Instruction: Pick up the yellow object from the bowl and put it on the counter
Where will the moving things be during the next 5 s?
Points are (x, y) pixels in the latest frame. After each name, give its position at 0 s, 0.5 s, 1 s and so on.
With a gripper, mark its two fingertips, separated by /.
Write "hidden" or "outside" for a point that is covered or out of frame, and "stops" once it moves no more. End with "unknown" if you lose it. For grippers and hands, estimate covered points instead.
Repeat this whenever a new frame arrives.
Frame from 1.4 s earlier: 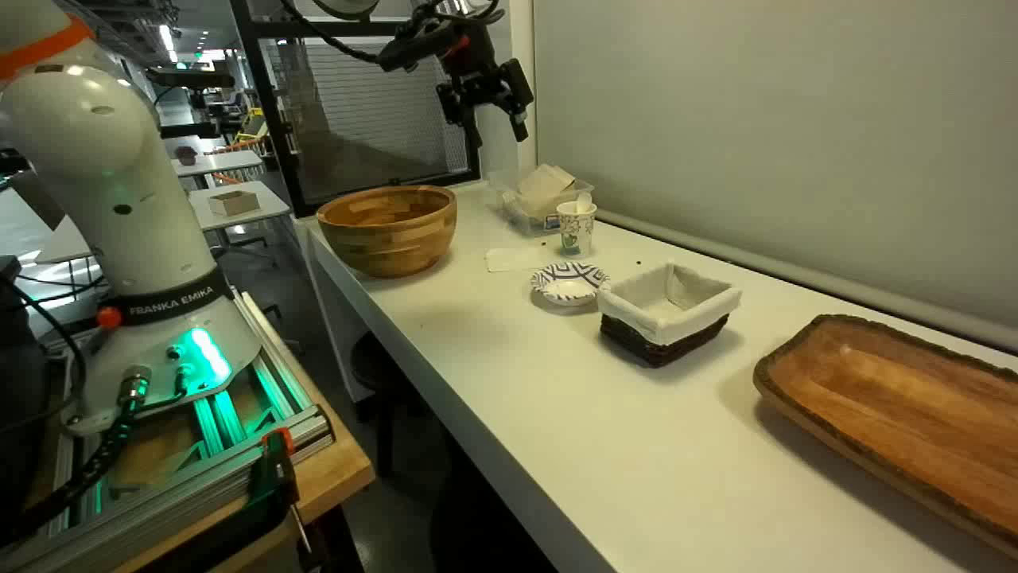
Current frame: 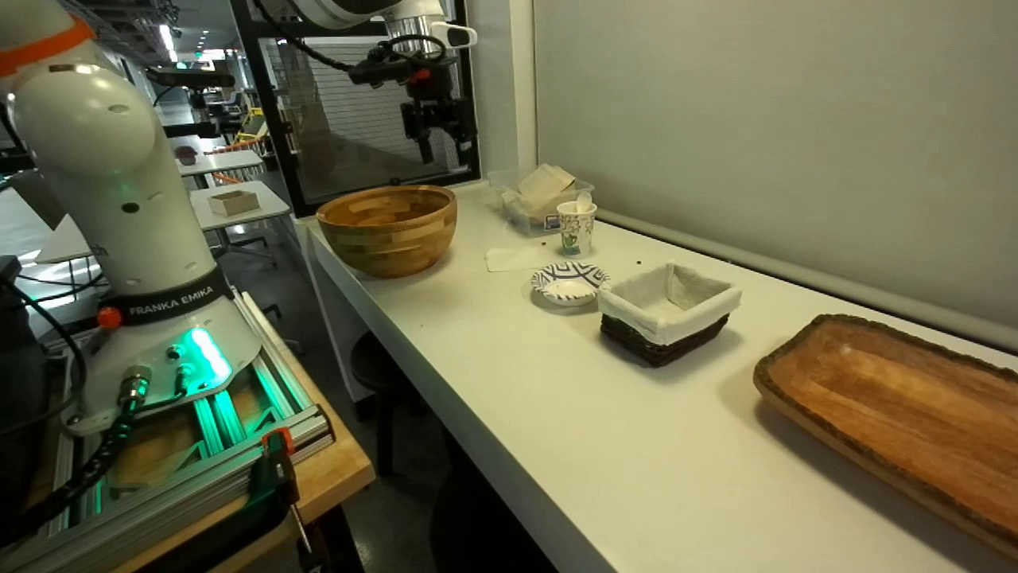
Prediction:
gripper: (464, 164)/(431, 164) (416, 186)/(400, 176) (413, 189)/(400, 178) (400, 198)/(390, 181) (410, 215)/(405, 194) (416, 233)/(413, 211) (415, 241)/(414, 220) (412, 242)/(412, 230) (417, 246)/(416, 230) (413, 246)/(412, 239) (409, 222)/(409, 215)

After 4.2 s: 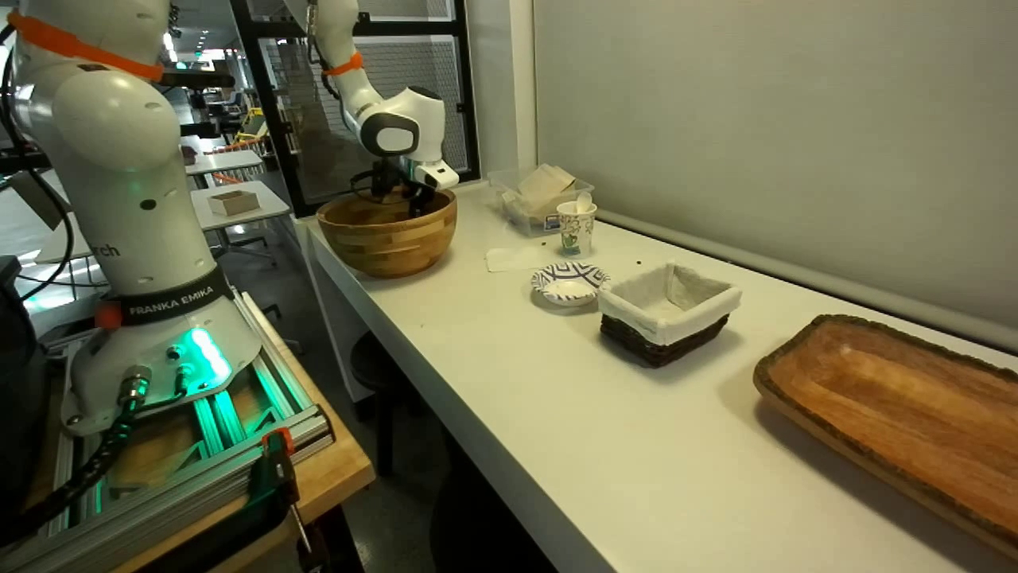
yellow block: hidden hidden (404, 198) (426, 158) (442, 155) (453, 168) (471, 209) (491, 257) (502, 276) stops
gripper: (416, 247)/(414, 235) (412, 242)/(411, 235) (410, 199)/(411, 192) (432, 158)/(438, 150) (456, 167)/(466, 158) (454, 169)/(465, 161) (481, 225)/(492, 216) (493, 268)/(504, 260) (504, 288)/(514, 281) (500, 274)/(518, 261) (485, 217)/(497, 202)

